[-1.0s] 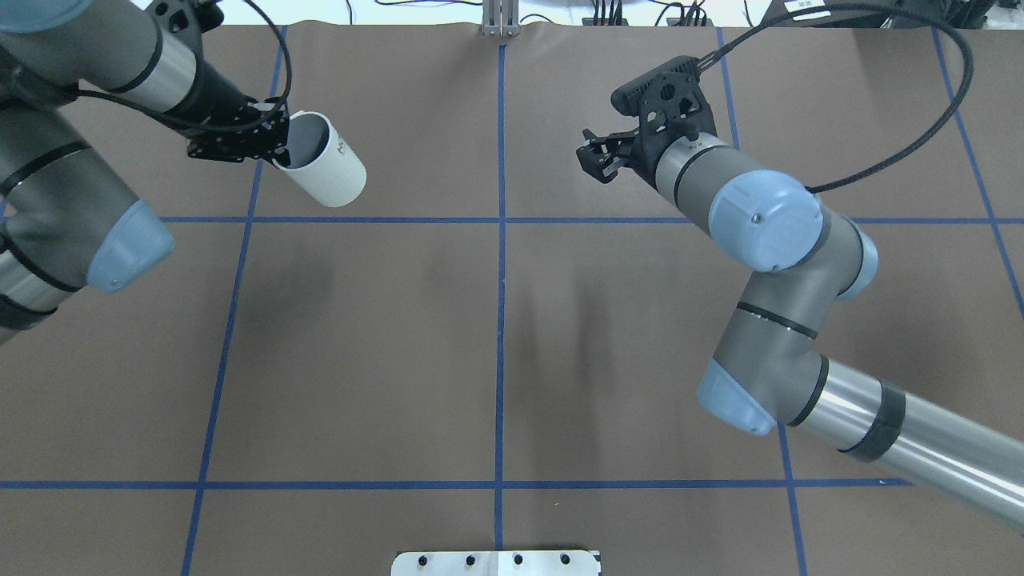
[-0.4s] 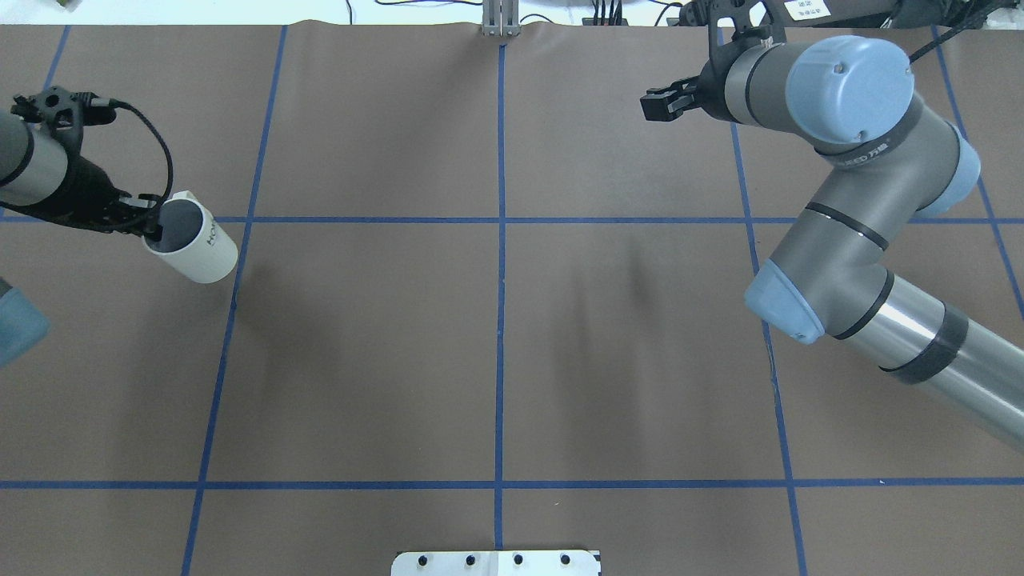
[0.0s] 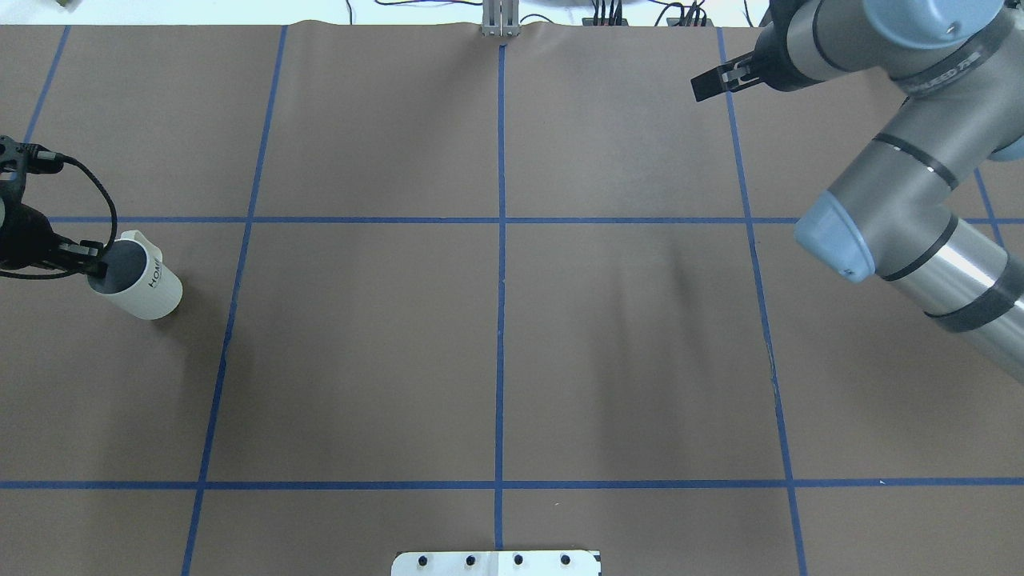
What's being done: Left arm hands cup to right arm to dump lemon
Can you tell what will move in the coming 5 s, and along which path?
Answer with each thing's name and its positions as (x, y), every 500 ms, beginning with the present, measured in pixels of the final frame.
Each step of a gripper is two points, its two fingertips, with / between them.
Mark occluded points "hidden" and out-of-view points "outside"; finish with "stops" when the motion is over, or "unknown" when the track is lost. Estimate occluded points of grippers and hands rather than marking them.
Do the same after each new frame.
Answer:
robot's left gripper: (101, 270)/(104, 270) (89, 273)/(94, 274) (39, 253)/(95, 258) outside outside outside outside outside stops
robot's right gripper: (701, 90)/(763, 68) (764, 75)/(827, 53) (846, 50)/(910, 29) (941, 60)/(1007, 37) outside outside outside outside outside outside outside

